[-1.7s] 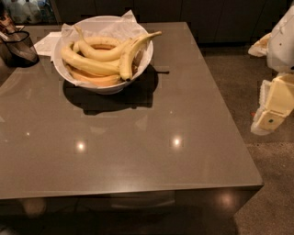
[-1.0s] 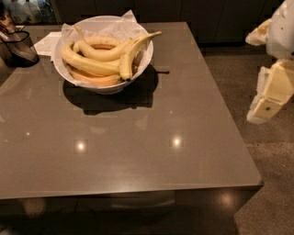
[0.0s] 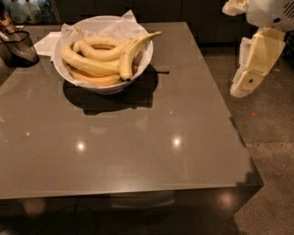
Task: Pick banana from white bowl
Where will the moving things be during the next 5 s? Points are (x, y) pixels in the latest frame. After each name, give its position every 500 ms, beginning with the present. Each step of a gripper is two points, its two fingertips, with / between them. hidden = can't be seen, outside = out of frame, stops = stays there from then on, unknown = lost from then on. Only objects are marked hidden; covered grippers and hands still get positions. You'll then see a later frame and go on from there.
robot gripper: (236, 95)/(224, 11) (208, 88)/(204, 14) (180, 81)/(185, 17) (165, 78)/(173, 18) (150, 75)/(162, 19) (133, 70)/(143, 24) (128, 68)/(141, 27) (120, 63)/(139, 31) (117, 60)/(137, 31) (99, 55)/(115, 26) (93, 51)/(108, 25)

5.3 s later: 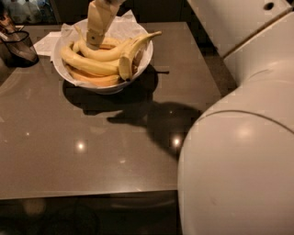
robot gripper: (92, 48)/(107, 24) (90, 55)/(105, 30) (89, 62)/(103, 36) (91, 65)/(102, 40) (91, 67)/(102, 42) (90, 71)/(100, 45) (91, 74)/(100, 48) (92, 75)/(100, 50) (92, 78)/(100, 53) (93, 76)/(99, 56) (94, 74)/(98, 61)

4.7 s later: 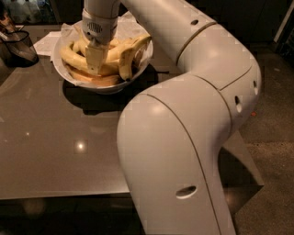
yellow banana: (86, 62) (86, 62) (86, 60) (85, 56) (87, 52) (90, 48) (89, 45) (90, 46) (91, 47) (92, 45) (92, 43)
robot gripper: (94, 74)/(98, 60) (94, 74)/(98, 61) (94, 71)/(98, 59) (93, 67)/(97, 55) (97, 64)/(101, 52) (102, 62)/(105, 50) (102, 60)/(105, 48) (100, 58)/(104, 46) (99, 55)/(102, 43) (97, 52)/(101, 39) (96, 48)/(99, 35)

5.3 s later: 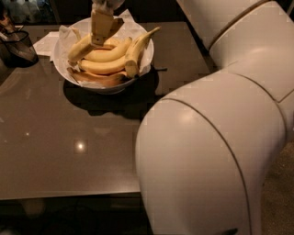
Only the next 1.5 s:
yellow banana: (94, 39) (97, 30) (93, 25) (89, 21)
robot gripper: (96, 45)/(100, 32) (100, 38)/(102, 24) (97, 32)/(99, 18) (95, 28)/(96, 13)

